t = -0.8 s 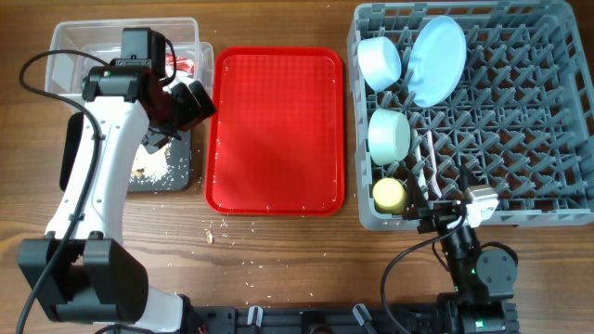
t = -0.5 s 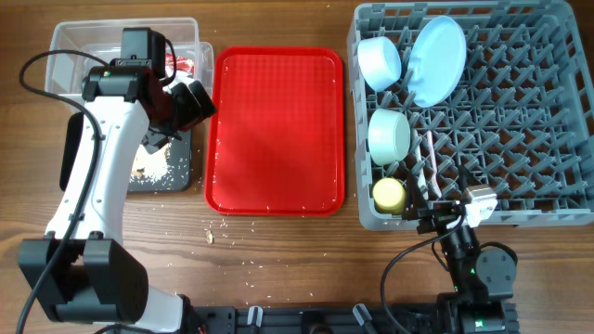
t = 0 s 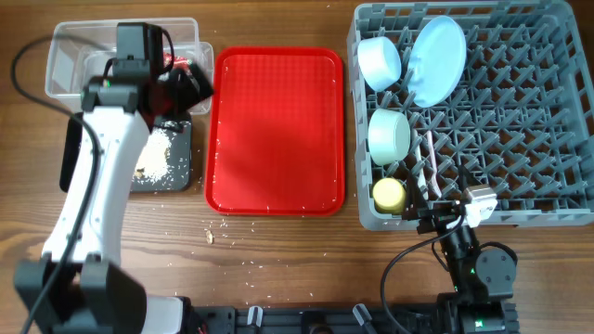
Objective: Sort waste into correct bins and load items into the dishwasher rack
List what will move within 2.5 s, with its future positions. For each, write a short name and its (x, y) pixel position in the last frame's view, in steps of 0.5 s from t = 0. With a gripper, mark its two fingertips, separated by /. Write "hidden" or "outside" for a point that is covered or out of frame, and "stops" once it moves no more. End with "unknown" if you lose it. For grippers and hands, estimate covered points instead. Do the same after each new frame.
robot's left gripper: (167, 108)/(208, 85) (163, 145)/(209, 144) (162, 178)/(206, 177) stops

